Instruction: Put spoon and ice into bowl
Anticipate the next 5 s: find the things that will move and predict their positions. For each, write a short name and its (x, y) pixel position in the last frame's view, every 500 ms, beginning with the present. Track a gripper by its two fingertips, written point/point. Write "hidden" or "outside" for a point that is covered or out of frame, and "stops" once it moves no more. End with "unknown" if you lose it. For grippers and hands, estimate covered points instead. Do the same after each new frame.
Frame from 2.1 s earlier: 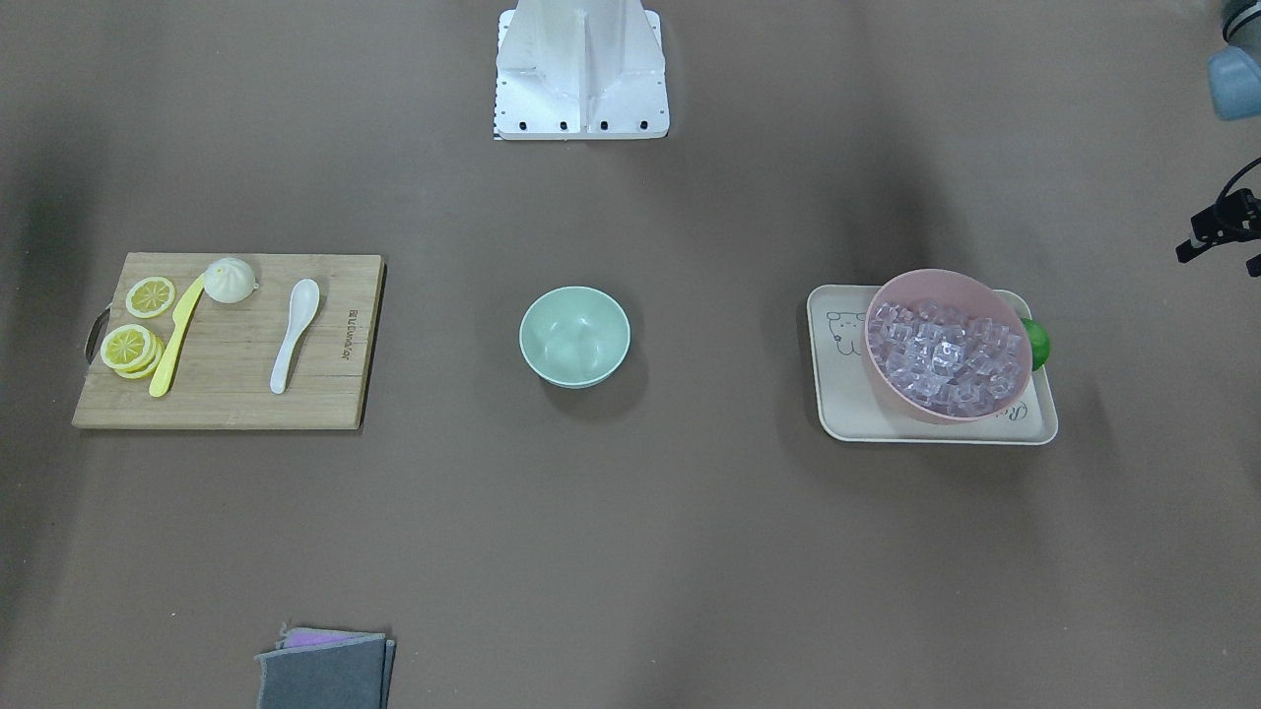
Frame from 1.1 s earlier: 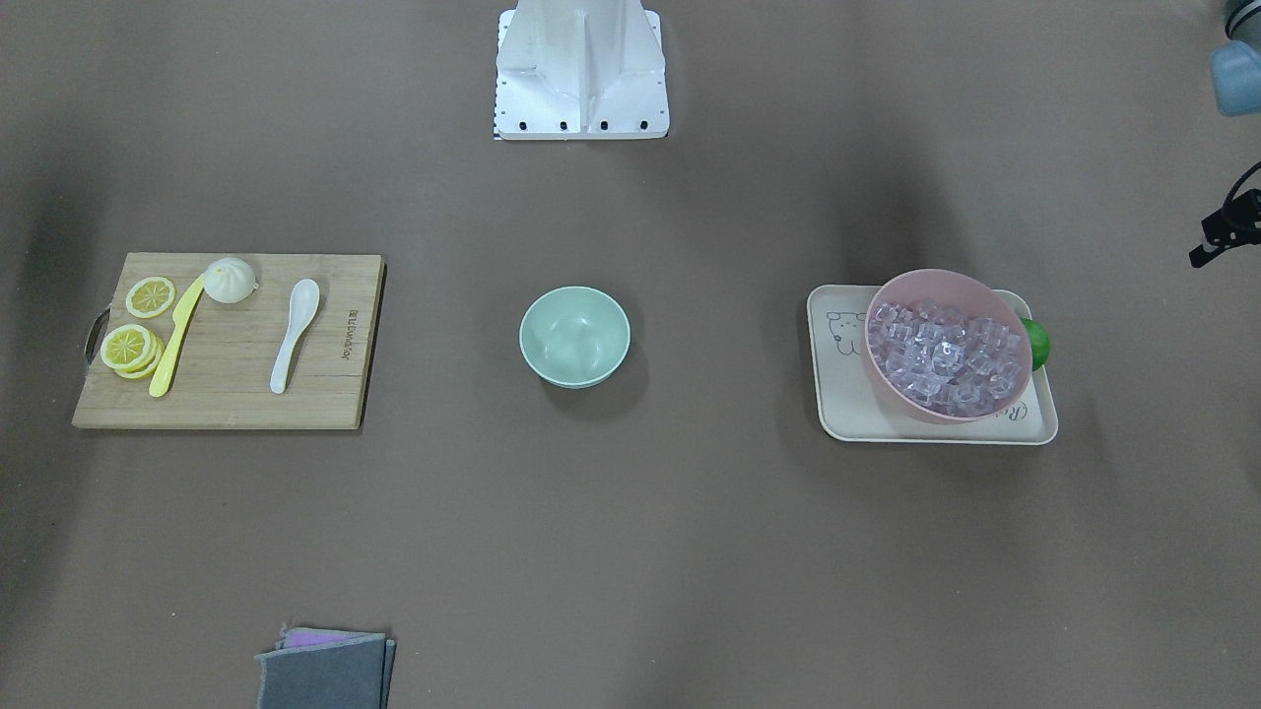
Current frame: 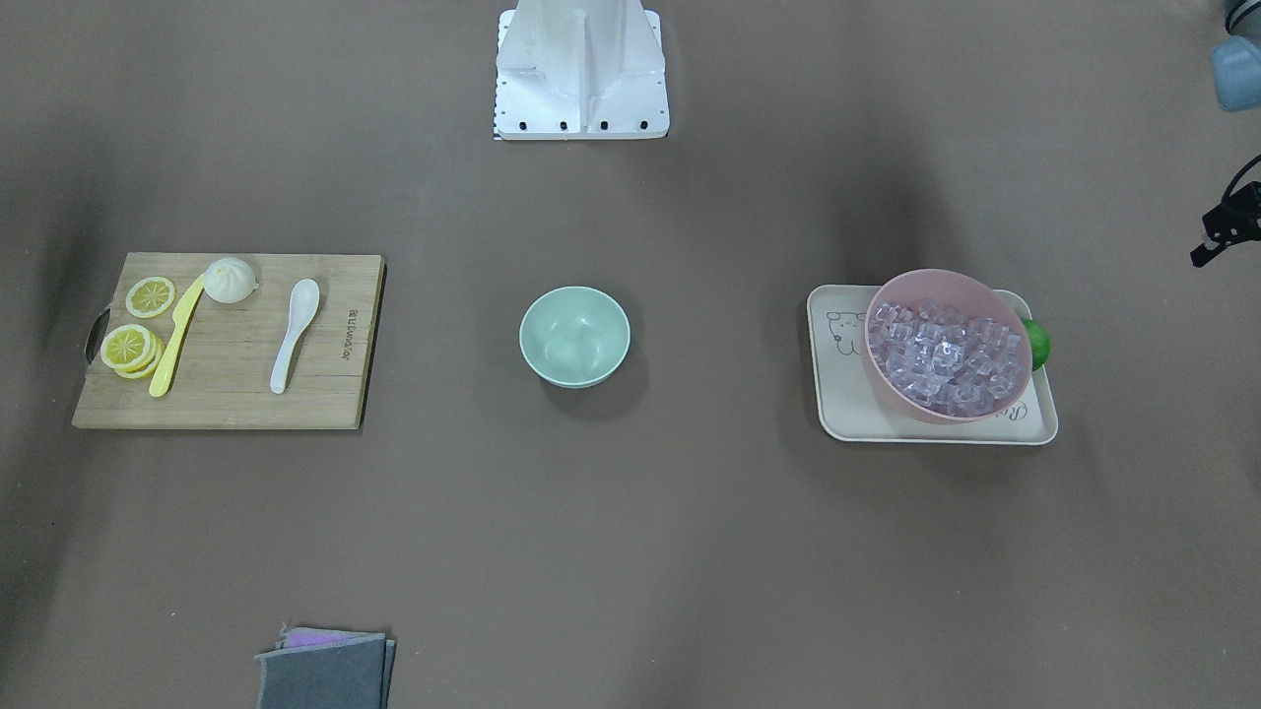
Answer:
white spoon: (296, 331) (296, 331) (296, 331) (296, 331) (296, 331) (296, 331) (296, 331) (294, 333) (301, 338) (340, 348) (433, 347)
robot's left gripper: outside/(1197, 264) outside/(1195, 265) (1245, 305)/(1174, 291) (1158, 348)/(1084, 331) (1124, 363)/(1047, 347) (1120, 364)/(1043, 349) (1120, 363)/(1044, 348) (1121, 362)/(1044, 347) (1121, 362)/(1045, 347) (1113, 367)/(1036, 356) (1042, 363)/(971, 351)
robot's right gripper: outside outside (105, 348)/(29, 365) (234, 346)/(168, 357) (311, 336)/(254, 344) (322, 340)/(273, 346) (320, 342)/(278, 347) (301, 346)/(289, 347) (300, 348)/(287, 350) (345, 360)/(332, 361) (437, 358)/(424, 357)

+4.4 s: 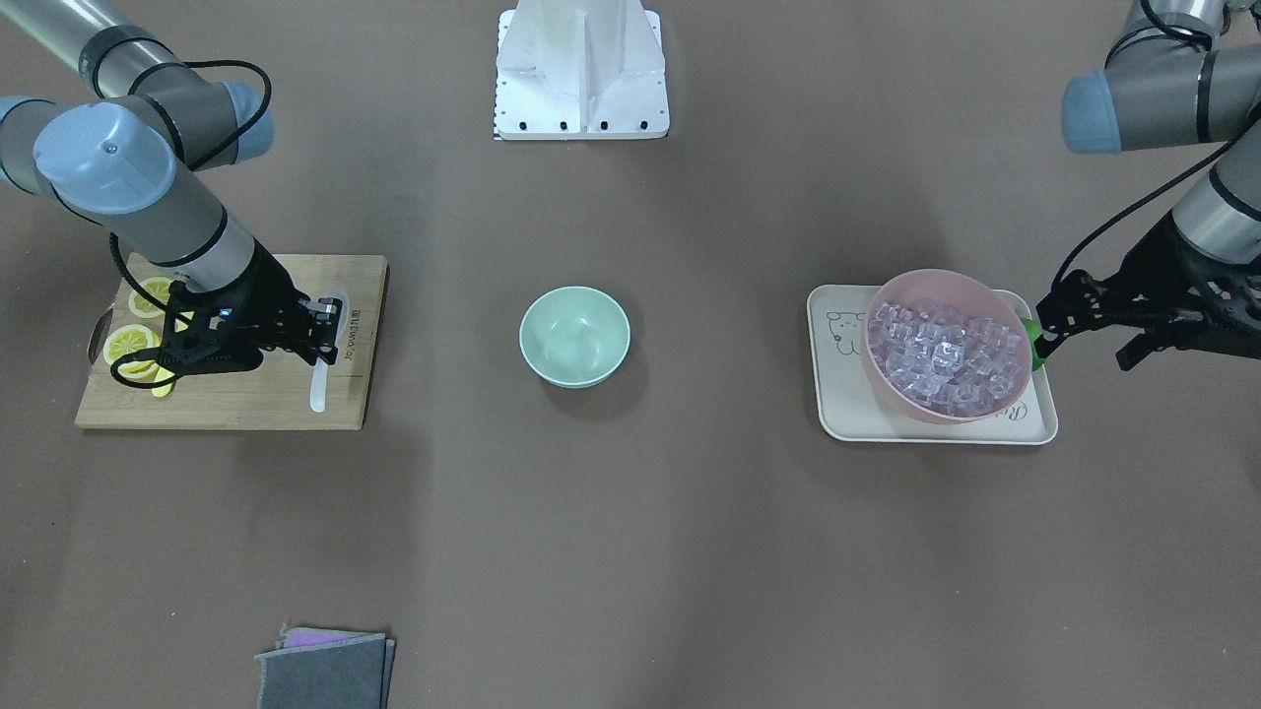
white spoon: (327, 349) (419, 347) (512, 345) (545, 349) (554, 354) (564, 360) stops
clear ice cube: (948, 354) (948, 354) (948, 354) (947, 354) (947, 353) (946, 353) (916, 344) (880, 334) (828, 327) (731, 329) (635, 330)
robot's left gripper: (1117, 365)/(1041, 353) (1055, 365)/(982, 353) (985, 346)/(922, 330) (977, 345)/(920, 330) (973, 351)/(920, 336) (964, 360)/(915, 347) (951, 362)/(930, 357) (939, 354)/(917, 348) (809, 331)/(786, 327) (627, 325)/(606, 324) (590, 328)/(563, 327)
robot's right gripper: (334, 359)/(321, 360) (422, 359)/(409, 358) (521, 360)/(509, 358) (558, 360)/(546, 357) (565, 360)/(553, 356) (572, 356)/(553, 351) (588, 335)/(529, 324) (557, 324)/(490, 312) (408, 324)/(335, 317) (243, 344)/(160, 344) (160, 353)/(72, 354)

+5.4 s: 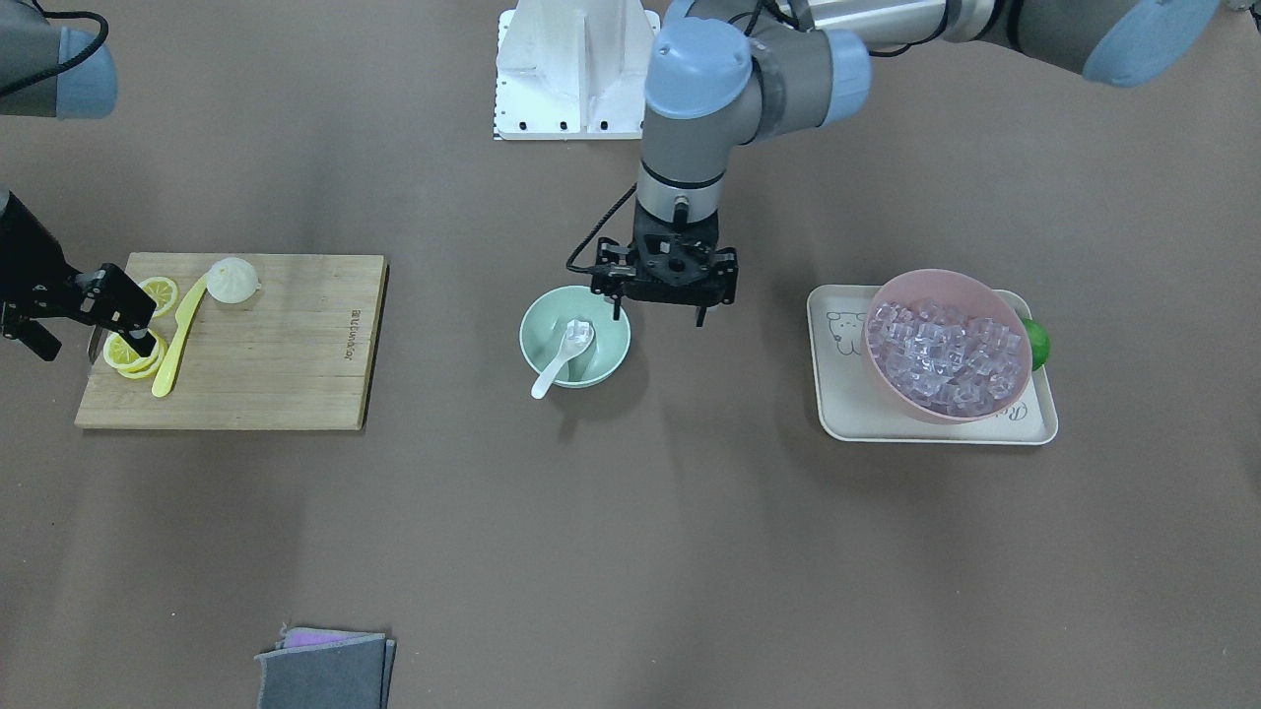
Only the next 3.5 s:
robot's left gripper: (695, 325)/(620, 318) (910, 310)/(827, 297) (1176, 290)/(1085, 268) outside/(1213, 224) outside/(1242, 212) outside outside outside
robot's right gripper: (148, 351)/(60, 354) (75, 360)/outside outside outside outside stops

